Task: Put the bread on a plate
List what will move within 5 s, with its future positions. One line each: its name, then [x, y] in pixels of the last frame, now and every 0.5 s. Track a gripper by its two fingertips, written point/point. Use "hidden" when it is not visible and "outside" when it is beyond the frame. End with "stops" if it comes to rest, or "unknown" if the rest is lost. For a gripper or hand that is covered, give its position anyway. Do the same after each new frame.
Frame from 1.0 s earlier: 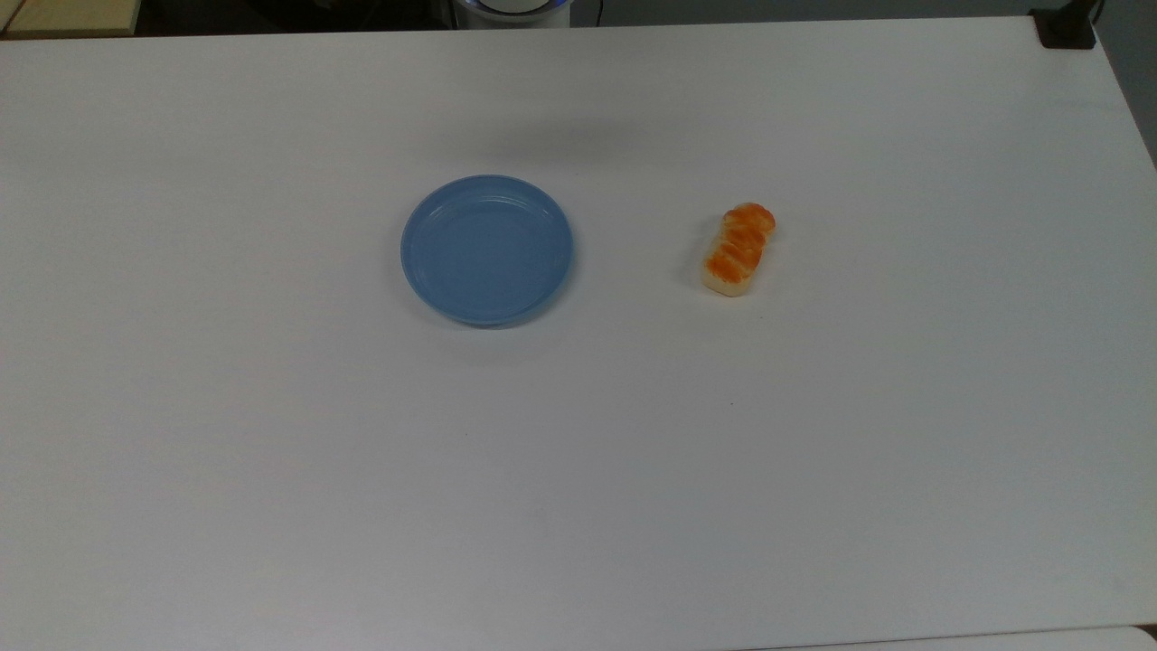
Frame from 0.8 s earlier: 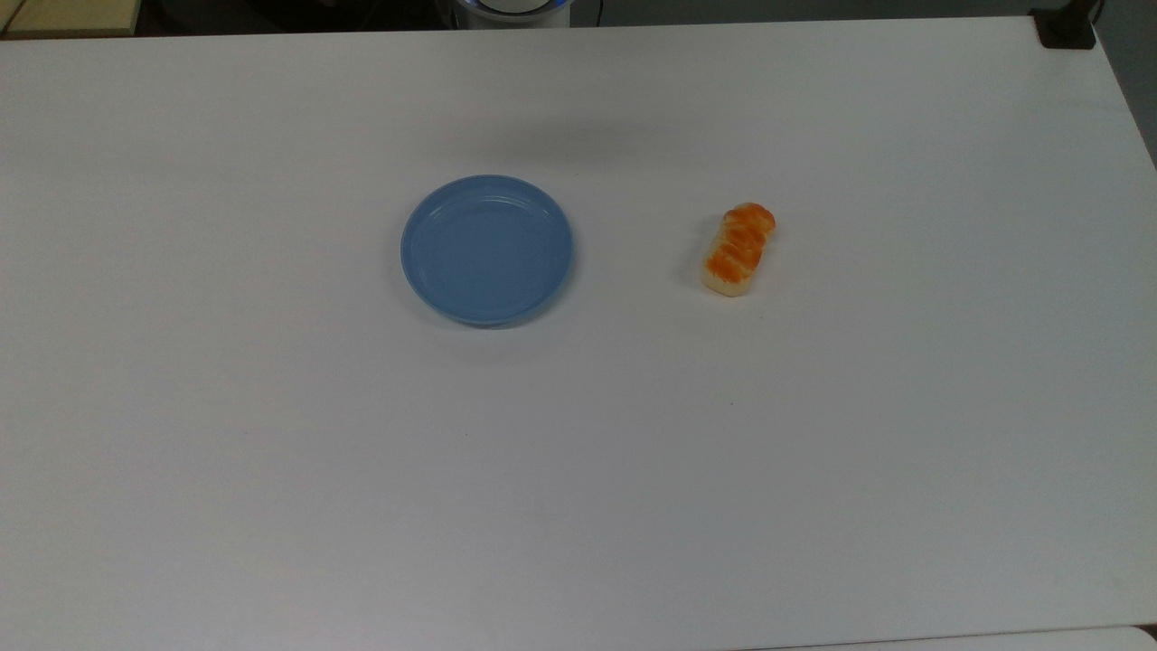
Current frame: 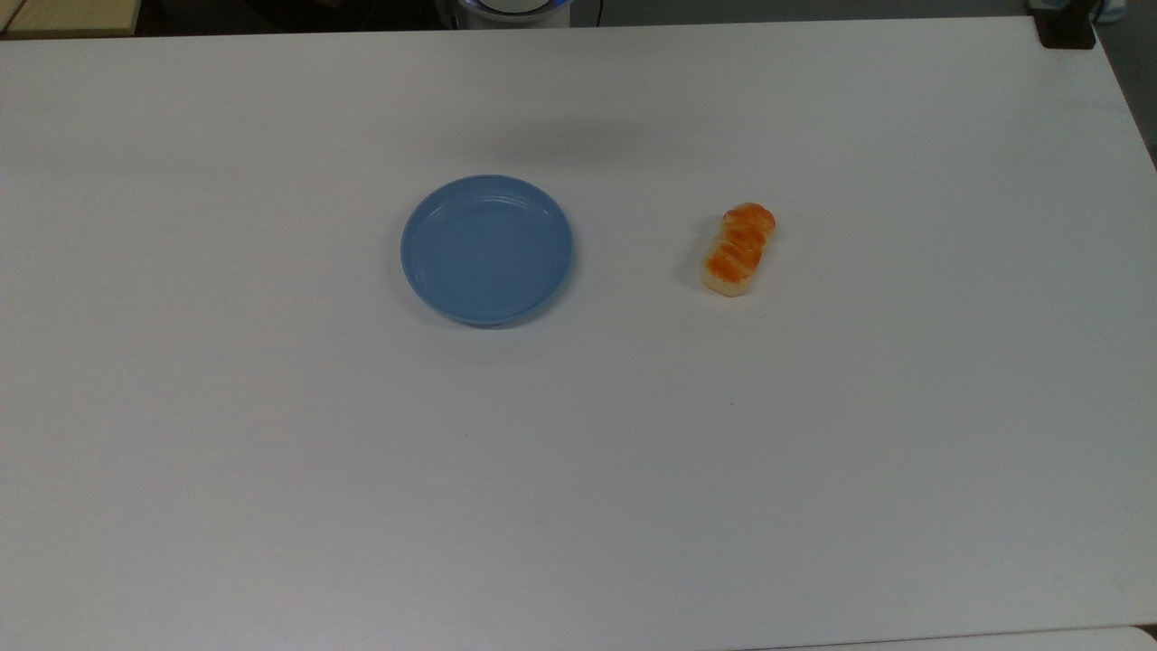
black robot gripper: outside outside outside outside [475, 31]/[577, 54] [627, 149]/[718, 179] [683, 190]/[766, 224] [703, 213]/[781, 248] [702, 227]/[777, 262] [711, 239]/[774, 267] [724, 245]/[765, 262]

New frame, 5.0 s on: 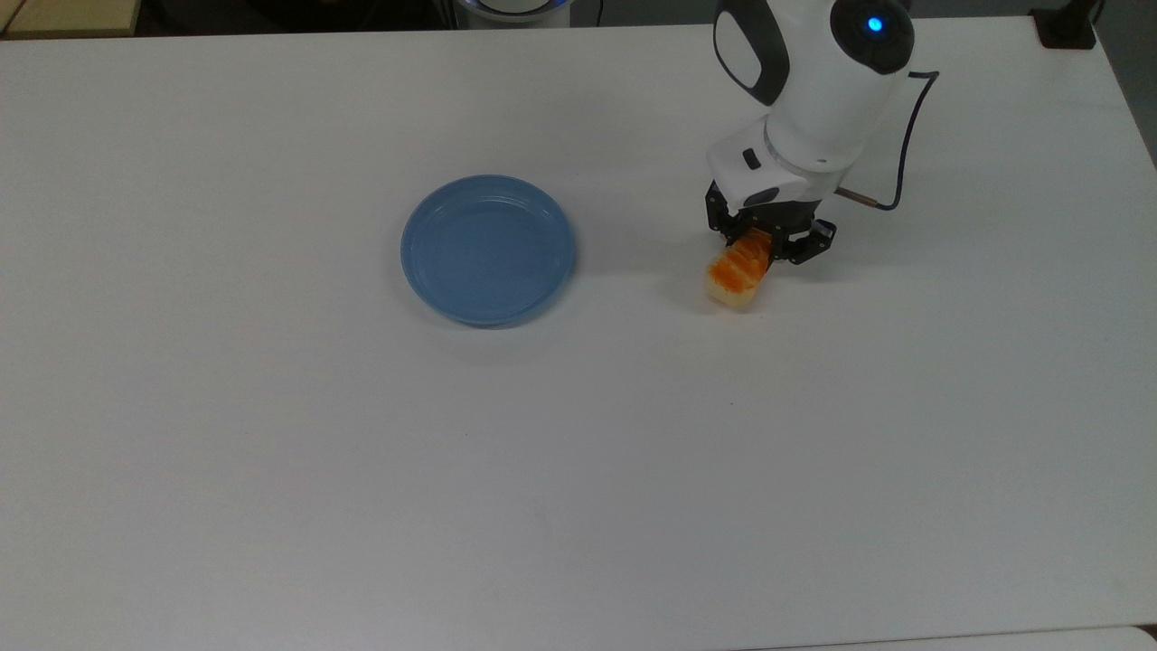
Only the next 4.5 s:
golden bread roll: [745, 262] [663, 241] [534, 237] [497, 239] [471, 240] stops
black robot gripper: [729, 246]/[770, 262] [646, 224]/[690, 251] [518, 222]/[567, 244] [480, 224]/[527, 242] [455, 226]/[498, 242] [435, 228]/[511, 244] [395, 187]/[482, 212] [325, 71]/[432, 101] outside outside

